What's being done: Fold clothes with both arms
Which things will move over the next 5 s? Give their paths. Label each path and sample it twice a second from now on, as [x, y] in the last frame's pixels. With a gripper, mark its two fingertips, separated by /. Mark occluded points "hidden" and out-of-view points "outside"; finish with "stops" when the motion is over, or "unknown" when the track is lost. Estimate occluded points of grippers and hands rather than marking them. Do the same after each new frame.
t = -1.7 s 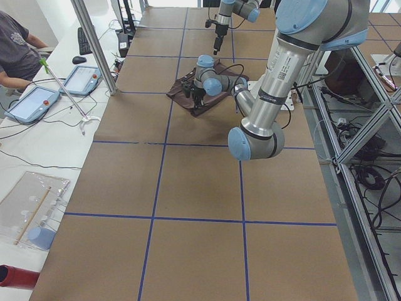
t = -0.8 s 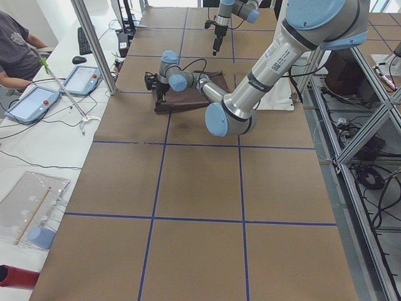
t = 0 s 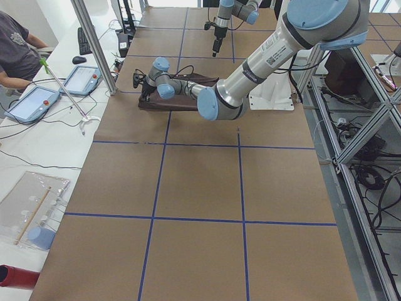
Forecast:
robot's left gripper: [142, 101]/[142, 100] [141, 101]/[142, 91] [152, 102]/[153, 90] [164, 98]/[165, 85] [165, 96]/[166, 84] stops
robot's right gripper: [214, 57]/[217, 53] [213, 60]/[216, 55] [209, 66]/[211, 60] [209, 75]/[210, 67] [216, 80]/[215, 71] [217, 81]/[216, 72] [217, 81]/[217, 71] [216, 80]/[216, 70] [214, 77]/[214, 67] [214, 74]/[214, 64] [212, 72]/[212, 63]

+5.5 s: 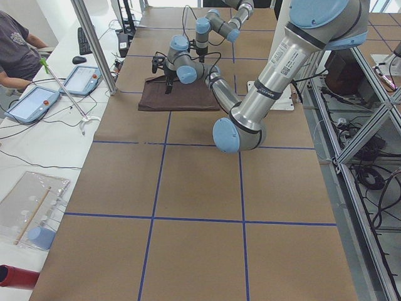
robot's right gripper: [202, 71]/[202, 61] [190, 78]/[190, 69] [183, 80]/[184, 70] [183, 79]/[183, 69] [181, 76]/[182, 66] [180, 75]/[181, 65] [185, 81]/[186, 71] [187, 82]/[188, 72] [186, 79]/[186, 70] [182, 73]/[183, 63] [180, 70]/[180, 61]

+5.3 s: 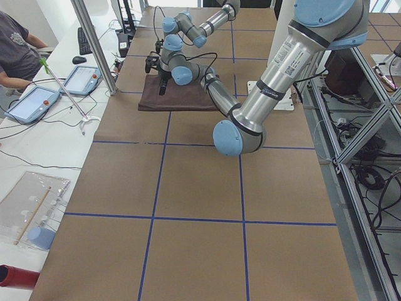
robot's left gripper: [161, 95]/[163, 82] [176, 100]/[176, 87] [204, 105]/[197, 94] [218, 108]/[210, 98] [221, 111]/[214, 102] [221, 112]/[214, 103] [219, 111]/[215, 106] [217, 107]/[217, 107] [219, 102]/[219, 101] stops
robot's right gripper: [175, 70]/[175, 61] [179, 68]/[181, 60] [190, 65]/[192, 59] [192, 66]/[194, 60] [192, 67]/[195, 60] [192, 67]/[195, 60] [192, 67]/[195, 60] [193, 67]/[195, 60] [199, 67]/[202, 61] [211, 73]/[218, 67] [215, 79]/[222, 73]

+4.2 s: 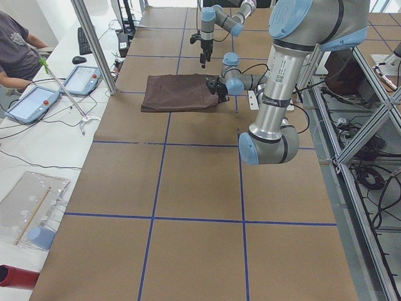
dark brown garment: [181, 93] [181, 93] [181, 93] [181, 93] [181, 93] [181, 93] [182, 93] [183, 93] [185, 92] [187, 92] [198, 92]
robot's left gripper: [220, 103]/[220, 102] [220, 103]/[220, 103] [220, 103]/[220, 102] [220, 102]/[220, 101] [220, 102]/[220, 101] [220, 102]/[220, 101] [220, 102]/[219, 101] [220, 102]/[219, 101] [220, 102]/[220, 101] [223, 98]/[223, 97] [239, 90]/[239, 90]
robot's right gripper: [204, 68]/[209, 62] [214, 76]/[221, 70] [214, 81]/[220, 75] [213, 81]/[219, 75] [215, 82]/[221, 75] [215, 82]/[222, 75] [216, 82]/[222, 76] [216, 81]/[219, 78] [216, 79]/[216, 79] [217, 76]/[218, 75] [228, 69]/[228, 69]

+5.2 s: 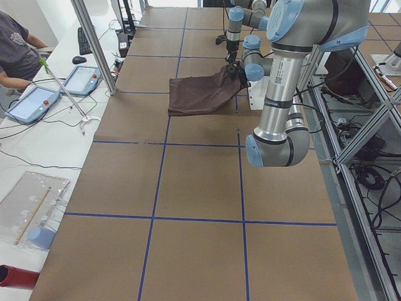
dark brown garment: [203, 92] [198, 96] [193, 96] [189, 96] [187, 95] stops
robot's left gripper: [241, 89]/[241, 88] [221, 90]/[221, 90] [200, 95]/[200, 94] [186, 98]/[186, 97] [165, 107]/[163, 100] [159, 108]/[158, 95] [135, 137]/[143, 124] [126, 193]/[144, 177] [145, 230]/[159, 209] [157, 220]/[165, 198] [159, 224]/[167, 202]
robot's right gripper: [230, 70]/[230, 69] [213, 71]/[213, 70] [192, 73]/[193, 73] [180, 77]/[181, 76] [165, 74]/[171, 71] [158, 61]/[166, 56] [170, 24]/[173, 16] [193, 2]/outside [202, 2]/outside stops

